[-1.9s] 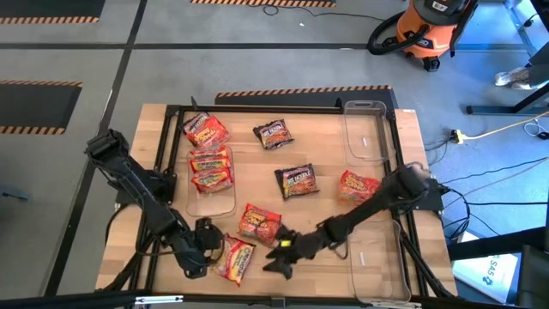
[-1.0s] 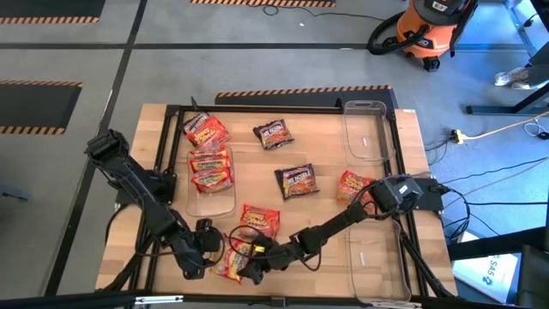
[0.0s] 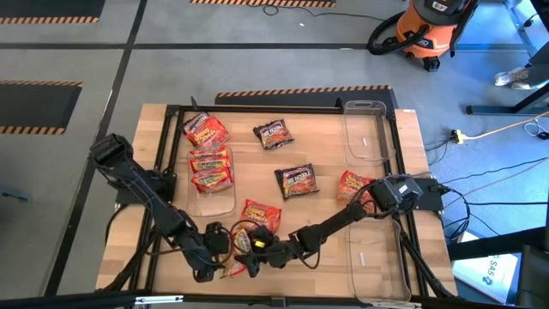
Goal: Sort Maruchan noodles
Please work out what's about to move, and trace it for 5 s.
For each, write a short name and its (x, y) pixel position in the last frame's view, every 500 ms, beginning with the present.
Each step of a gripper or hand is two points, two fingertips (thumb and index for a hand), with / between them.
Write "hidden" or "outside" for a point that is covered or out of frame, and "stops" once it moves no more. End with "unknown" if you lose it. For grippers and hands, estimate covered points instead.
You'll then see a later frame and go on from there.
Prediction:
red and yellow noodle packet: (233, 253) (234, 252) (235, 250) (237, 249) (241, 246) (243, 240) (244, 234) (240, 227) (222, 196) (212, 179) (212, 182)
robot's left gripper: (229, 252)/(227, 266) (226, 252)/(224, 267) (219, 252)/(215, 267) (230, 246)/(226, 262) (245, 231)/(242, 249) (246, 230)/(243, 246) (245, 234)/(243, 242) (240, 231)/(238, 237) (220, 195)/(220, 202) (209, 178)/(210, 184) (213, 184)/(215, 189)
robot's right gripper: (234, 257)/(240, 248) (235, 253)/(238, 248) (237, 256)/(238, 249) (245, 260)/(245, 253) (246, 261)/(246, 253) (248, 244)/(247, 237) (248, 245)/(247, 236) (262, 248)/(259, 231) (274, 248)/(272, 231) stops

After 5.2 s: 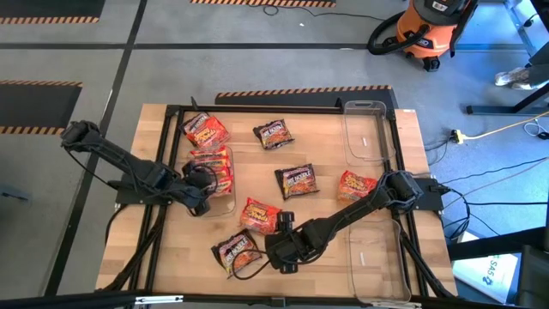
robot's left gripper: (212, 185)/(214, 191) (210, 183)/(213, 191) (211, 184)/(214, 194) (217, 184)/(218, 195) (233, 198)/(233, 209) (245, 176)/(247, 186) (260, 171)/(262, 181) (272, 176)/(274, 186) (291, 183)/(292, 193) (283, 184)/(285, 193) (280, 181)/(282, 191)
robot's right gripper: (276, 249)/(276, 233) (274, 250)/(274, 234) (274, 251)/(273, 235) (274, 251)/(274, 235) (284, 231)/(285, 216) (294, 194)/(296, 181) (296, 190)/(299, 177) (295, 185)/(299, 173) (316, 180)/(320, 169) (312, 197)/(314, 186) (300, 189)/(303, 177)

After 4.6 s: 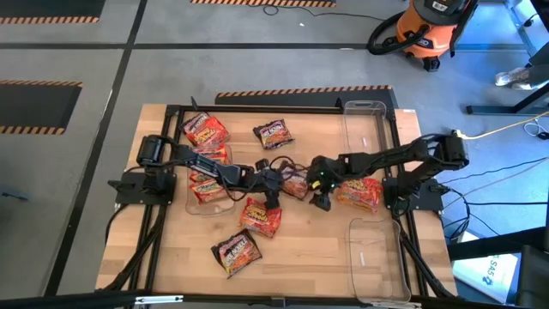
black and pink noodle packet: (295, 180) (294, 179) (292, 178) (292, 178) (293, 180) (293, 178) (293, 176) (320, 148) (351, 121) (357, 127) (355, 133)
robot's left gripper: (280, 180)/(282, 189) (282, 183)/(284, 193) (282, 189)/(283, 198) (283, 190)/(284, 199) (283, 191)/(284, 200) (283, 190)/(284, 200) (281, 190)/(282, 200) (277, 192)/(278, 202) (277, 197)/(277, 207) stops
robot's right gripper: (309, 203)/(310, 192) (298, 177)/(301, 166) (294, 161)/(300, 154) (292, 171)/(296, 165) (289, 181)/(292, 177) (289, 185)/(290, 181) (290, 179)/(290, 178) (309, 156)/(309, 154) (352, 122)/(354, 119) (357, 125)/(359, 124) (344, 130)/(347, 129)

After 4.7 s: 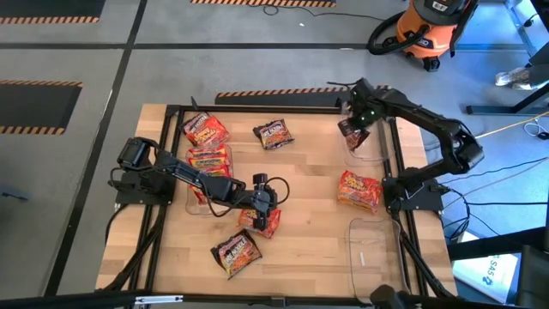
black and pink noodle packet: (355, 131) (355, 135) (349, 134) (343, 122) (343, 108) (343, 109) (343, 111) stops
clear plastic container: (365, 133) (361, 132) (354, 132) (346, 132) stops
human hand: outside outside outside outside (385, 305)/(390, 292) (383, 300)/(388, 286) (382, 296)/(386, 280) (381, 293)/(386, 275) (383, 290)/(387, 272) (383, 292)/(391, 280) outside
robot's right gripper: (350, 129)/(352, 128) (345, 131)/(348, 131) (339, 132)/(341, 131) (338, 120)/(340, 118) (344, 114)/(345, 111) (341, 118)/(341, 115) (341, 119)/(341, 116) (342, 120)/(342, 114) (346, 116)/(346, 109) (348, 113)/(348, 106) (342, 113)/(344, 106)

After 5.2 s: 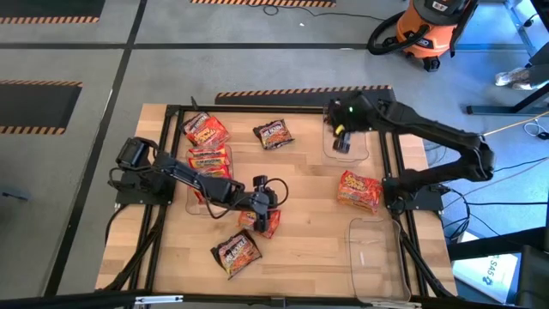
black and orange noodle packet: (237, 253) (237, 253) (237, 253) (237, 253) (247, 255) (269, 258) (269, 257) (269, 257) stops
robot's left gripper: (278, 200)/(278, 210) (267, 203)/(268, 214) (249, 240)/(250, 251) (234, 254)/(238, 263) (246, 255)/(250, 264) (266, 250)/(266, 261) (260, 263)/(261, 275) stops
robot's right gripper: (328, 129)/(330, 122) (304, 182)/(304, 174) (283, 234)/(282, 221) (282, 262)/(282, 246) (284, 265)/(284, 248) (282, 262)/(283, 247) (275, 248)/(280, 235) (274, 253)/(279, 241) (271, 252)/(277, 242) (270, 261)/(275, 252) (267, 264)/(271, 254)

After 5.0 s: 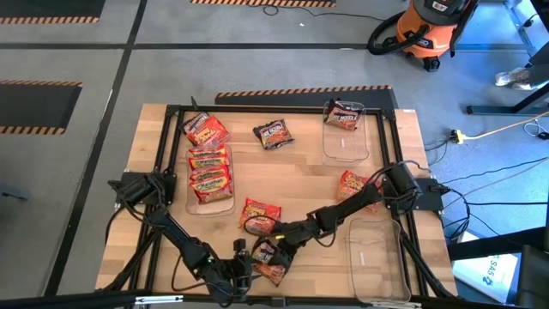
black and orange noodle packet: (270, 262) (271, 259) (272, 257) (273, 254) (299, 190) (323, 136) (337, 123) (345, 116) (342, 118) (341, 120) (341, 123)
human hand: outside outside outside outside outside outside outside outside (385, 306)/(389, 294) (380, 302)/(383, 287) (380, 300)/(384, 283)
robot's left gripper: (260, 262)/(261, 273) (261, 261)/(261, 272) (255, 263)/(255, 274) (247, 257)/(246, 270) (246, 236)/(244, 249) (249, 202)/(250, 214) (248, 195)/(246, 207) (246, 178)/(245, 190) (250, 182)/(248, 194) stops
robot's right gripper: (267, 264)/(271, 254) (267, 262)/(269, 256) (268, 261)/(268, 259) (273, 252)/(273, 251) (291, 198)/(291, 196) (327, 136)/(328, 134) (339, 124)/(340, 123) (345, 118)/(345, 117) (340, 124)/(340, 123) (339, 124)/(339, 123) (342, 124)/(342, 118)

